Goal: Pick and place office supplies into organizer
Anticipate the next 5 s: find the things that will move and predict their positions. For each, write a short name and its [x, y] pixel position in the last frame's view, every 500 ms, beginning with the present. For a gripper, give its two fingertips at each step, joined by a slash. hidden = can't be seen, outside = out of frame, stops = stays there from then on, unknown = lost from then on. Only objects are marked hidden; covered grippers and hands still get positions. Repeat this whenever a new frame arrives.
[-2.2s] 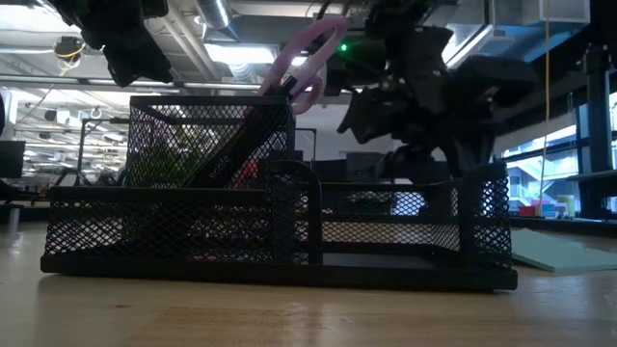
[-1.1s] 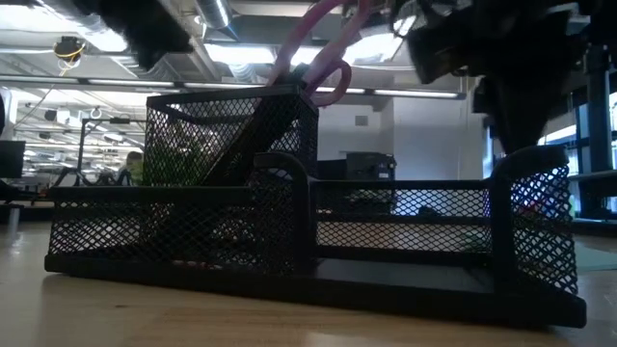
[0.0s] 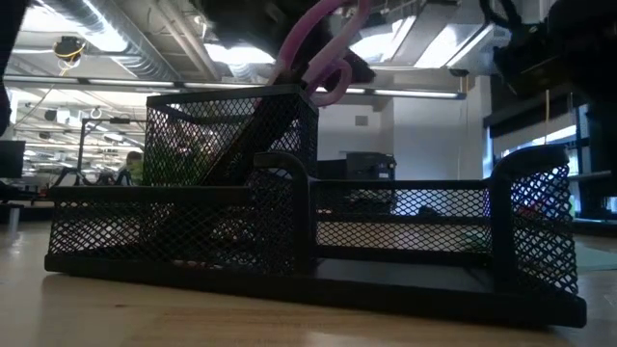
black mesh desk organizer: [307, 222] [324, 224] [341, 227] stops
green sticky note pad: [548, 251] [548, 251] [548, 251] [548, 251] [548, 251] [548, 251] [546, 250] [534, 244] [511, 222] [509, 215] [506, 210]
pink-handled scissors: [279, 108] [287, 105] [295, 101] stops
robot's left gripper: [374, 76]/[368, 70] [457, 119]/[453, 115] [496, 182]/[494, 180] [487, 241]/[486, 244] [471, 250]/[470, 252] [464, 249]/[464, 249] [466, 249]/[466, 249] [468, 248]/[469, 246] [459, 246]/[459, 243] [458, 244]/[457, 241] [453, 242]/[453, 242]
robot's right gripper: outside outside outside outside outside/[604, 154] outside/[597, 239] [587, 270]/[547, 237] [527, 253]/[504, 227] [476, 217]/[466, 204] [467, 237]/[463, 225] [466, 241]/[461, 230]

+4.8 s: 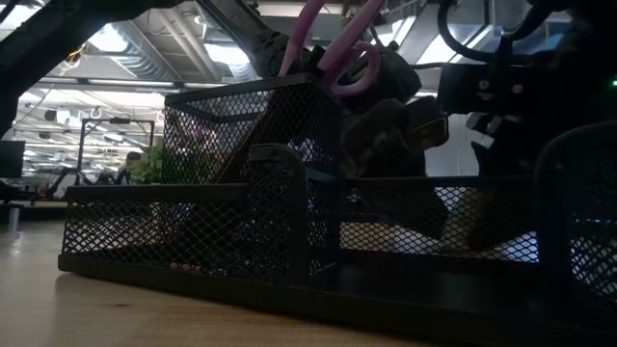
black mesh desk organizer: [341, 227] [339, 227] [337, 227] [337, 227] [337, 227] [337, 227] [337, 227] [337, 227] [337, 227] [332, 223] [316, 211]
green sticky note pad: [508, 210] [502, 210] [499, 183] [478, 109] [440, 41] [463, 16] [488, 39] [460, 79] [446, 133] [439, 173] [396, 169]
pink-handled scissors: [295, 101] [293, 102] [291, 103] [291, 103] [291, 103] [291, 103] [291, 103] [291, 103] [289, 106] [283, 117] [265, 133]
robot's left gripper: [455, 243]/[455, 242] [452, 242]/[452, 241] [421, 206]/[420, 203] [366, 66]/[365, 60] outside [209, 17]/[204, 7] [193, 28]/[186, 18] [193, 29]/[187, 19] [193, 30]/[187, 20] [196, 34]/[190, 24] [198, 36]/[193, 27]
robot's right gripper: [466, 240]/[462, 230] [464, 238]/[462, 233] [476, 213]/[475, 212] [453, 43]/[454, 43] [410, 6]/[410, 6] outside/[450, 0] [478, 43]/[479, 43] [422, 72]/[422, 73] [425, 148]/[426, 148] [415, 186]/[416, 185] [380, 173]/[381, 173]

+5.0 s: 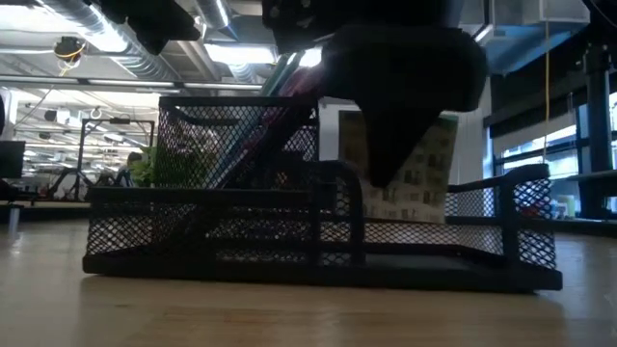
black mesh desk organizer: [316, 211] [316, 210] [317, 210] [326, 212] [337, 215] stops
green sticky note pad: [396, 169] [398, 173] [416, 208] [439, 210] [450, 205] [465, 202] [480, 199] [480, 197] [452, 202] [439, 197] [419, 183]
pink-handled scissors: [265, 133] [265, 133] [267, 135] [272, 133] [284, 122] stops
robot's right gripper: [380, 173]/[381, 173] [385, 183]/[385, 181] [407, 222]/[407, 214] [429, 246]/[426, 224] [412, 217]/[408, 203] [459, 224]/[446, 214] [470, 225]/[458, 217] [456, 222]/[444, 212] [435, 204]/[431, 190] [432, 195]/[432, 194] [410, 178]/[410, 177]

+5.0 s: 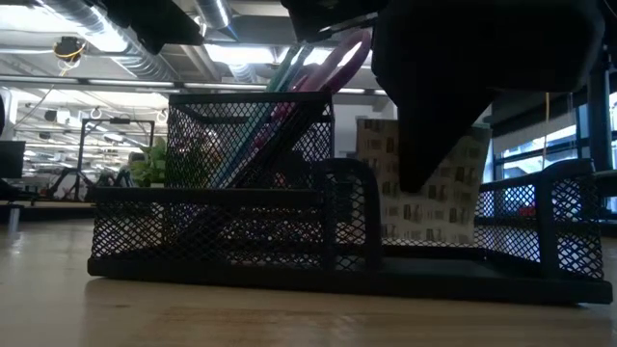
green sticky note pad: [419, 183] [412, 202] [434, 227] [433, 237] [432, 248] [432, 254] stops
robot's left gripper: [202, 41]/[199, 34] [202, 41]/[199, 34] [202, 41]/[199, 34] [202, 41]/[199, 34] [201, 44]/[197, 37] [200, 47]/[197, 40] [203, 51]/[202, 45] [210, 66]/[211, 61] [216, 90]/[218, 86] stops
robot's right gripper: [410, 178]/[410, 177] [408, 191]/[407, 184] [432, 216]/[422, 193] [466, 189]/[438, 177] outside outside [415, 55]/[420, 71] [414, 48]/[405, 82] [404, 88]/[393, 115] [404, 168]/[395, 171] [414, 190]/[405, 191]

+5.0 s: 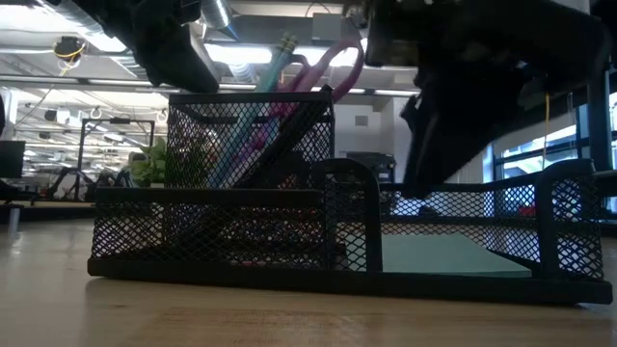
black mesh desk organizer: [337, 215] [339, 214] [368, 211] [406, 203] [433, 199] [455, 205] [468, 209] stops
green sticky note pad: [432, 254] [432, 253] [443, 246] [464, 233] [489, 227] [518, 235] [535, 240] stops
pink-handled scissors: [281, 125] [283, 127] [308, 132] [337, 127] [358, 123] [380, 133] [393, 140] [405, 147] [415, 148] stops
robot's left gripper: [216, 94]/[217, 91] [215, 95]/[216, 91] [215, 95]/[216, 92] [215, 95]/[216, 92] [215, 95]/[216, 92] [215, 95]/[216, 92] [215, 95]/[216, 92] [215, 95]/[216, 92] [226, 84]/[227, 79] [260, 132]/[257, 131] [264, 200]/[258, 203]
robot's right gripper: [414, 190]/[405, 191] [416, 204]/[411, 203] [433, 210]/[433, 210] [464, 180]/[464, 180] [488, 184]/[488, 184] [520, 216]/[514, 213] [517, 209]/[495, 200] [528, 147]/[505, 147] [508, 78]/[508, 90] [469, 53]/[473, 75] [470, 90]/[474, 105]

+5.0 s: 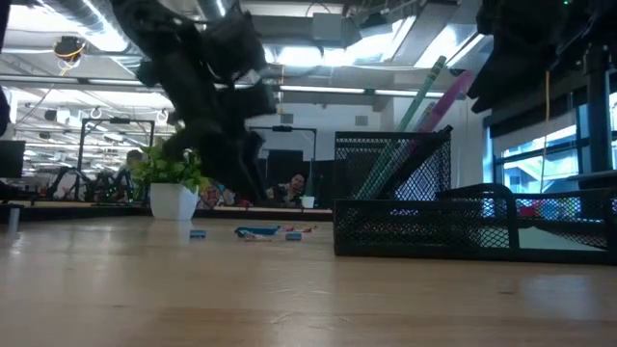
small blue utility knife: [257, 230] [257, 230] [258, 226] [261, 201] [294, 90] [332, 51] [362, 85] [383, 132] [376, 169] [368, 194] [373, 210]
robot's left gripper: [264, 200]/[258, 203] [266, 232]/[260, 236] [257, 238]/[252, 241] [262, 218]/[259, 218] [301, 83]/[299, 79] [335, 47]/[335, 42] [368, 89]/[370, 85] [392, 119]/[395, 116] [374, 170]/[377, 170] [367, 180]/[371, 180] [369, 179]/[373, 178]

